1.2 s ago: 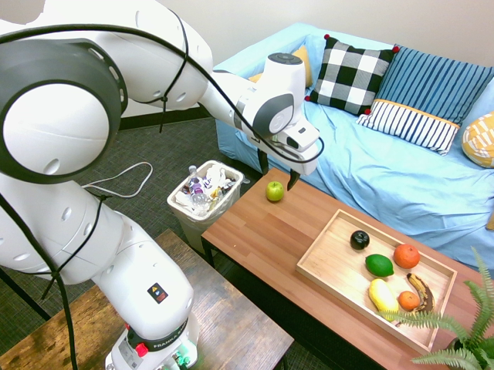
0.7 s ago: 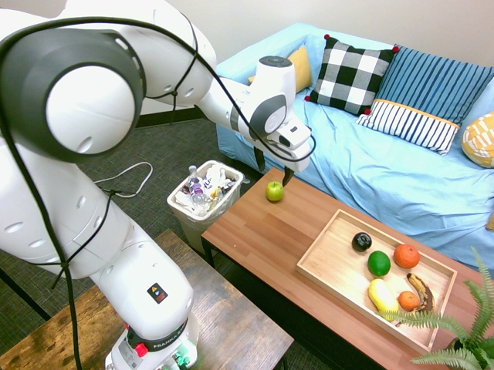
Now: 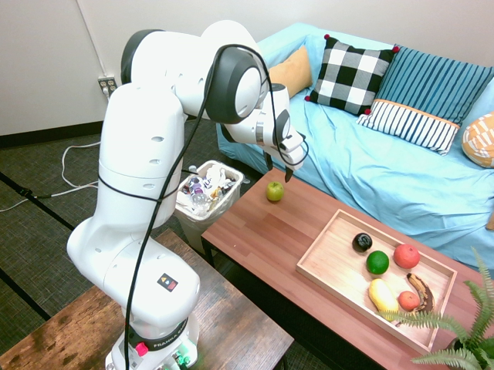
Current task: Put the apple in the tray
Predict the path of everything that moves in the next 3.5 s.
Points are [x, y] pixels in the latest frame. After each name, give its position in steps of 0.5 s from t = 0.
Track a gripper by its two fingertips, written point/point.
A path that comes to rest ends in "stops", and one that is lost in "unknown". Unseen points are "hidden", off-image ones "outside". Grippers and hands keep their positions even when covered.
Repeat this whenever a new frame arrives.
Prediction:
green apple: [275, 191] [275, 191] [274, 191] [286, 193] [306, 195] [325, 197] [344, 236] [344, 259]
gripper: [288, 179]/[273, 167] [286, 186]/[273, 176] [283, 197]/[271, 186] [281, 197]/[270, 187] [294, 182]/[283, 173] [330, 203]/[319, 190] [350, 247]/[340, 231] [348, 269]/[339, 253]

